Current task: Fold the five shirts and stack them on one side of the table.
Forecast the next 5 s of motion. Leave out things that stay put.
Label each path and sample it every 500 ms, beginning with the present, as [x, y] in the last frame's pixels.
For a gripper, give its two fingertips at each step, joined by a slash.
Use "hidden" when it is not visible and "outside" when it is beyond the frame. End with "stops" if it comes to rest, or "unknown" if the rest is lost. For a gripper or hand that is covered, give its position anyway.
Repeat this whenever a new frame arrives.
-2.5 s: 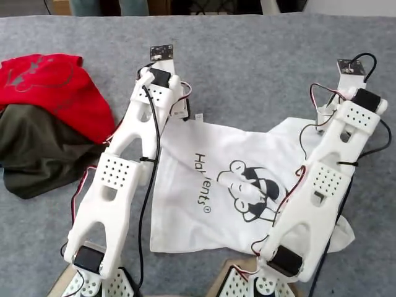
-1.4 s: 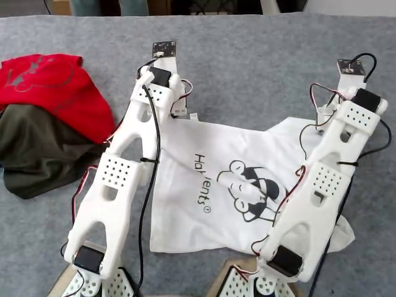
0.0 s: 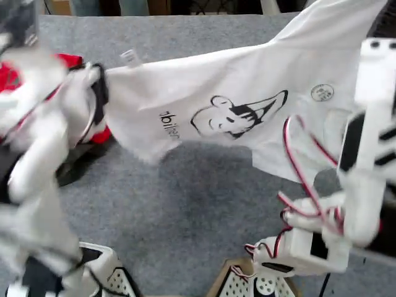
white printed T-shirt: [257, 99] [257, 151] [246, 180] [235, 128] [217, 105] [217, 118] [219, 132] [223, 145] [226, 159] stops
left gripper: [101, 66]/[97, 66] [63, 127]/[58, 127] [67, 133]/[60, 134] [103, 72]/[97, 72] [103, 33]/[98, 33] [111, 64]/[106, 64] [116, 103]/[112, 102] [121, 143]/[116, 143] [126, 184]/[121, 184] [126, 186]/[121, 185] [129, 190]/[120, 188]
right gripper: [387, 7]/[394, 9] outside outside [315, 13]/[320, 15] [288, 3]/[293, 4] [290, 29]/[295, 30] [293, 75]/[297, 75] [295, 126]/[299, 125] [297, 178]/[301, 176] [300, 183]/[314, 177] [293, 195]/[311, 186]

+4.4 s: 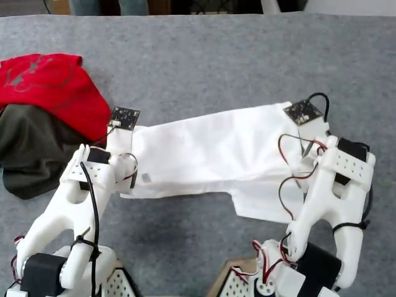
white printed T-shirt: [225, 159] [225, 159] [222, 161] [219, 161] [218, 161] [218, 161] [217, 160] [215, 158] stops
red shirt: [54, 91] [54, 91] [54, 91] [54, 91] [54, 91] [54, 91] [54, 91] [52, 90] [45, 89] [38, 88] [33, 87]
dark olive shirt: [43, 150] [43, 150] [43, 150] [43, 150] [43, 150] [43, 150] [43, 150] [42, 150] [36, 151] [30, 152] [25, 154]
left gripper: [126, 186]/[121, 185] [126, 185]/[121, 184] [140, 210]/[116, 202] [107, 181]/[89, 179] [105, 167]/[93, 167] [123, 160]/[117, 160] [127, 147]/[122, 147] [120, 137]/[115, 137] [99, 130]/[95, 130] [79, 123]/[75, 124] [67, 114]/[63, 115]
right gripper: [301, 180]/[314, 174] [293, 195]/[311, 186] [293, 196]/[311, 187] [279, 181]/[295, 174] [279, 175]/[292, 169] [291, 165]/[300, 160] [298, 131]/[303, 130] [293, 131]/[298, 131] [293, 127]/[298, 127] [293, 123]/[298, 123] [292, 120]/[296, 120]

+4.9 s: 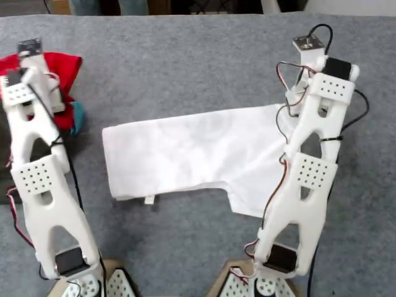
left gripper: [63, 118]/[59, 118] [83, 100]/[79, 101] [100, 90]/[95, 90] [103, 109]/[98, 109] [105, 127]/[100, 127] [109, 147]/[104, 147] [113, 160]/[109, 160] stops
right gripper: [293, 120]/[298, 120] [287, 119]/[291, 119] [283, 119]/[287, 119] [288, 124]/[293, 124] [293, 130]/[298, 130] [292, 146]/[298, 145] [287, 168]/[293, 167] [289, 177]/[297, 171] [282, 194]/[287, 178] [271, 210]/[268, 183] [268, 200]/[262, 175]

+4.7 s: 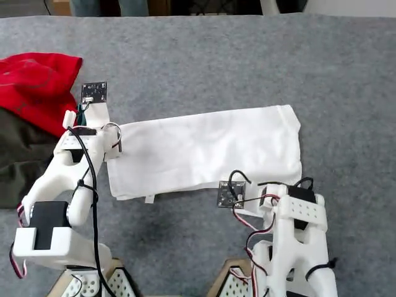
white printed T-shirt: [212, 157] [209, 156] [205, 154] [204, 153] [204, 153] [204, 153] [204, 153] [203, 154] [200, 154] [203, 153] [216, 151]
left gripper: [113, 161]/[109, 161] [113, 161]/[109, 161] [113, 161]/[109, 161] [113, 161]/[109, 161] [112, 161]/[106, 161] [114, 156]/[97, 161] [118, 157]/[95, 166] [124, 166]/[106, 173] [122, 165]/[118, 167] [134, 155]/[130, 156] [176, 145]/[172, 144]
right gripper: [267, 217]/[260, 185] [268, 189]/[264, 169] [269, 161]/[268, 153] [264, 144]/[263, 139] [267, 140]/[267, 129] [291, 169]/[299, 155] [302, 196]/[317, 182] [301, 198]/[315, 184] [304, 199]/[318, 187] [324, 200]/[336, 197] [335, 202]/[346, 204]

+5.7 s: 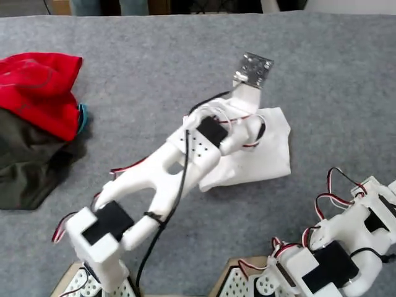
left gripper: [252, 137]/[249, 135] [252, 130]/[243, 128] [242, 111]/[228, 109] [183, 103]/[168, 102] [128, 116]/[115, 116] [129, 144]/[120, 144] [133, 157]/[126, 157] stops
right gripper: [357, 210]/[364, 216] [356, 209]/[363, 214] [353, 207]/[361, 212] [320, 172]/[328, 173] [280, 130]/[288, 128] [275, 115]/[281, 114] [271, 124]/[278, 123] [275, 132]/[281, 132] [287, 105]/[293, 105] [247, 124]/[253, 123] [256, 150]/[262, 148]

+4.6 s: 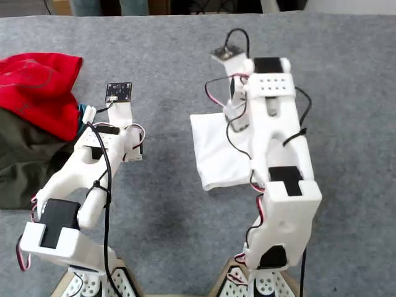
left gripper: [133, 157]/[126, 157] [133, 157]/[126, 157] [135, 156]/[128, 156] [144, 148]/[138, 148] [154, 141]/[148, 140] [178, 136]/[172, 135] [206, 137]/[201, 136] [207, 135]/[202, 134] [202, 121]/[194, 119] [188, 125]/[174, 121] [183, 135]/[170, 131]
right gripper: [236, 131]/[243, 129] [261, 155]/[267, 153] [281, 174]/[287, 172] [283, 172]/[289, 171] [285, 170]/[291, 170] [289, 165]/[295, 165] [292, 167]/[298, 167] [295, 174]/[301, 173] [300, 181]/[306, 181] [274, 174]/[280, 174] [271, 174]/[276, 173]

